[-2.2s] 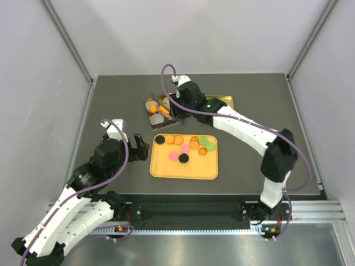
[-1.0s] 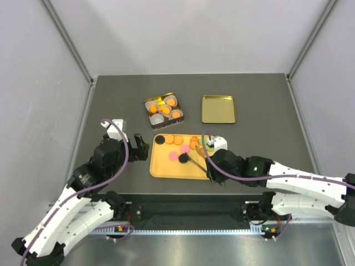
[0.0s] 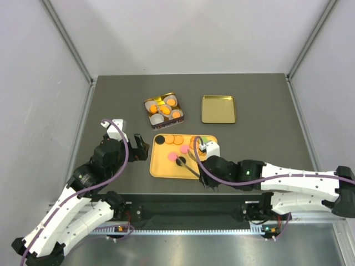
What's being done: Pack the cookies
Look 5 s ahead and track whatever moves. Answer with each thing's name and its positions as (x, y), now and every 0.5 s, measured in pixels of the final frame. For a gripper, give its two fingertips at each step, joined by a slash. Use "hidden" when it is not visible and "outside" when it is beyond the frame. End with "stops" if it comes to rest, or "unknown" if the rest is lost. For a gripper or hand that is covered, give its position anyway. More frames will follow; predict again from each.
black round cookie: (181, 161) (181, 161) (181, 161) (181, 161) (178, 140) (164, 115) (158, 120) stops
metal tongs: (195, 169) (194, 170) (193, 171) (192, 171) (195, 153) (177, 125) (168, 127) (166, 126) stops
robot's right gripper: (201, 178)/(207, 175) (199, 180)/(205, 176) (198, 180)/(204, 177) (199, 180)/(204, 177) (198, 163)/(203, 160) (182, 133)/(187, 131) (171, 134)/(176, 132) (171, 131)/(175, 129) (170, 131)/(174, 129) stops

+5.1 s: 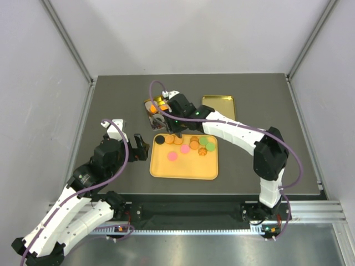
metal tongs: (165, 124) (213, 118) (253, 121) (254, 128) (252, 132) stops
Santa tin lid with gold inside: (219, 109) (219, 109) (219, 109) (219, 109) (219, 109) (219, 109) (218, 109) (217, 108) (215, 102) (206, 101) (198, 107)
robot's left gripper: (128, 145)/(148, 145) (129, 145)/(149, 145) (130, 145)/(150, 146) (131, 145)/(150, 146) (132, 146)/(151, 146) (130, 145)/(150, 146) (130, 145)/(150, 146) (140, 143)/(159, 144) (163, 117)/(181, 116) (170, 105)/(184, 103) (176, 106)/(188, 103)
robot's right gripper: (169, 129)/(175, 126) (227, 112)/(233, 113) (252, 125)/(259, 128) (250, 133)/(260, 138) (249, 128)/(262, 134) (235, 106)/(242, 108) (232, 111)/(237, 112) (233, 115)/(233, 115) (232, 109)/(232, 109) (224, 112)/(224, 112) (215, 114)/(215, 114)

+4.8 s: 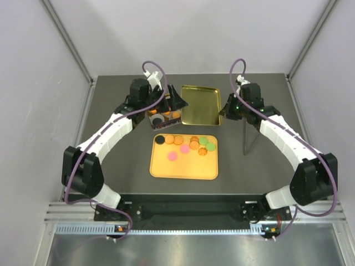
Santa tin lid with gold inside: (201, 105) (194, 110) (189, 111) (186, 115) (186, 114) (183, 116) (183, 112) (183, 99) (180, 92) (178, 82) (182, 81)
robot's left gripper: (174, 106)/(187, 103) (183, 105)/(184, 104) (178, 105)/(179, 105) (176, 112)/(178, 111) (175, 110)/(176, 109) (172, 114)/(173, 113) (165, 113)/(173, 104) (141, 90)/(146, 85) (136, 105)/(136, 105) (141, 106)/(142, 103) (149, 101)/(150, 98)
robot's right gripper: (220, 113)/(220, 113) (212, 117)/(213, 117) (194, 125)/(207, 117) (183, 138)/(194, 125) (181, 138)/(189, 125) (182, 126)/(183, 123) (182, 121)/(182, 120) (184, 109)/(185, 107) (178, 93)/(179, 93) (181, 81)/(182, 81) (187, 82)/(187, 83)

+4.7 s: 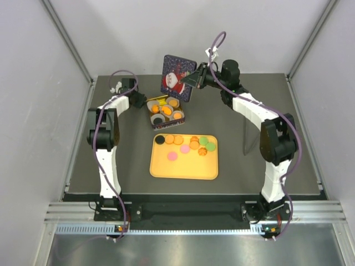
Santa tin lid with gold inside: (178, 78) (185, 83) (184, 85) (184, 89) (177, 98) (171, 102) (169, 104) (167, 107) (167, 108) stops
robot's left gripper: (144, 102)/(145, 99) (152, 100)/(154, 97) (156, 99)/(158, 96) (143, 98)/(149, 88) (146, 99)/(154, 88) (145, 108)/(154, 97) (144, 110)/(152, 98) (148, 110)/(155, 99) (150, 113)/(158, 103) (152, 113)/(161, 104) (153, 114)/(162, 105)
robot's right gripper: (181, 80)/(182, 80) (188, 83)/(188, 83) (189, 83)/(189, 84) (189, 88)/(189, 88) (181, 97)/(181, 98) (176, 99)/(176, 100) (174, 100)/(174, 101) (172, 103)/(172, 104) (172, 105)/(172, 105) stops

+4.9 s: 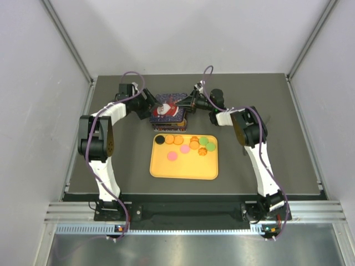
robot's left gripper: (153, 114)/(162, 105) (153, 115)/(162, 105) (154, 116)/(163, 107) (154, 117)/(164, 108) (155, 116)/(165, 108) (155, 115)/(165, 106) (156, 114)/(166, 106) (157, 114)/(167, 106) (157, 115)/(167, 107) stops
robot's right gripper: (174, 105)/(174, 106) (174, 108)/(174, 109) (175, 108)/(176, 110) (182, 107)/(182, 111) (189, 106)/(189, 110) (190, 104)/(192, 108) (191, 111)/(195, 115) (189, 107)/(195, 112) (185, 107)/(190, 111) stops

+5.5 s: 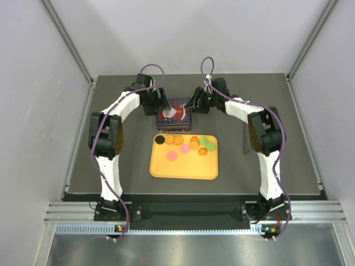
robot's left gripper: (157, 114)/(170, 109) (157, 114)/(170, 109) (157, 113)/(171, 109) (157, 113)/(171, 109) (158, 113)/(171, 109) (157, 115)/(170, 110) (155, 118)/(168, 112) (156, 125)/(168, 118) (158, 126)/(168, 119) (158, 122)/(163, 118) (158, 121)/(164, 117)
robot's right gripper: (185, 108)/(191, 111) (185, 108)/(191, 111) (185, 110)/(191, 113) (186, 110)/(190, 112) (188, 111)/(191, 113) (186, 113)/(194, 117) (186, 112)/(196, 117) (188, 120)/(197, 125) (184, 124)/(191, 128) stops

